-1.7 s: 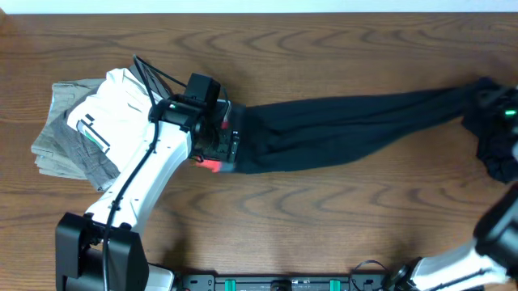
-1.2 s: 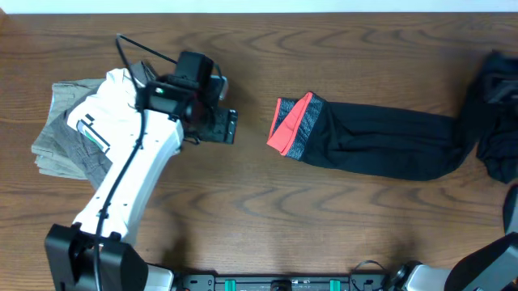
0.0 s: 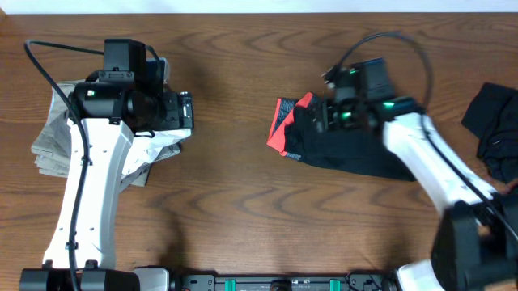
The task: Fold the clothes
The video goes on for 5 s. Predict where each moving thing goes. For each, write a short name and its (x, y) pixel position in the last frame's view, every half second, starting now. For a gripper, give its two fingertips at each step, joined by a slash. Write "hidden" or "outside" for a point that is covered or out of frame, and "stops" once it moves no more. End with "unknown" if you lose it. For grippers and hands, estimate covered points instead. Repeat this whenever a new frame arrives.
black leggings with red waistband: (350, 139) (350, 139) (350, 139) (354, 139) (358, 139) (360, 139) (352, 145) (317, 151) (296, 153) (314, 161) (317, 162)
robot's left gripper: (150, 114)/(191, 112) (230, 127)/(261, 128) (259, 134)/(284, 130) (279, 137)/(303, 132) (289, 143)/(313, 136) (291, 146)/(312, 132) (305, 149)/(308, 147) (244, 148)/(245, 147) (262, 142)/(264, 142) (304, 170)/(306, 170) (321, 173)/(325, 174)
robot's right gripper: (305, 116)/(322, 115) (390, 101)/(411, 113) (396, 118)/(410, 127) (368, 129)/(368, 129) (359, 139)/(359, 139) (359, 139)/(359, 139) (359, 139)/(359, 139) (386, 137)/(386, 137) (396, 124)/(397, 125) (396, 127)/(396, 127) (397, 129)/(397, 129)

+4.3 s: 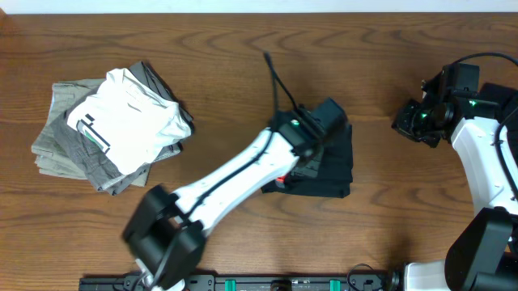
black leggings with red waistband: (312, 160) (316, 161) (319, 162) (318, 165) (318, 165) (318, 165) (318, 165) (320, 166) (283, 142) (186, 96) (135, 112)
robot's left gripper: (298, 161)/(300, 162) (312, 173)/(314, 174) (325, 172)/(340, 174) (321, 155)/(343, 161) (249, 134)/(276, 135) (274, 154)/(300, 157) (281, 163)/(308, 163) (305, 162)/(315, 162) (287, 155)/(289, 155) (170, 85)/(171, 84) (70, 130)/(94, 113)
robot's right gripper: (396, 125)/(396, 125) (396, 128)/(396, 128) (398, 129)/(398, 130) (395, 128)/(396, 128) (321, 151)/(325, 150) (328, 171)/(332, 171) (328, 171)/(332, 171) (328, 170)/(332, 170) (358, 162)/(361, 163) (377, 134)/(382, 135) (377, 133)/(382, 135)

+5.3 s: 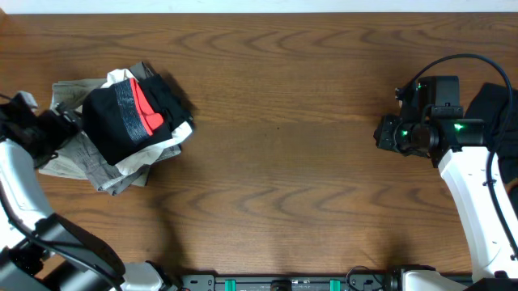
robot's left gripper: (48, 140)/(76, 115) (117, 97)/(118, 97) (105, 119)/(110, 117) (109, 80)/(124, 78) (145, 120)/(194, 137) (138, 126)/(190, 140) stops
robot's right gripper: (377, 134)/(382, 136) (377, 133)/(382, 135) (377, 142)/(382, 144) (380, 116)/(390, 118) (376, 148)/(409, 140) (370, 171)/(413, 160) (370, 172)/(413, 161) (375, 167)/(425, 148) (360, 190)/(404, 172) (348, 184)/(387, 166) (346, 182)/(385, 163)

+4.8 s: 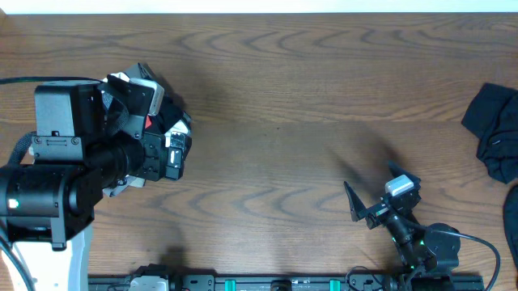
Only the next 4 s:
robot's left gripper: (138, 127)/(189, 141) (138, 127)/(189, 141) (132, 124)/(186, 140) (130, 135)/(187, 152) (144, 151)/(195, 165) (148, 153)/(196, 165) (157, 162)/(200, 172) stops

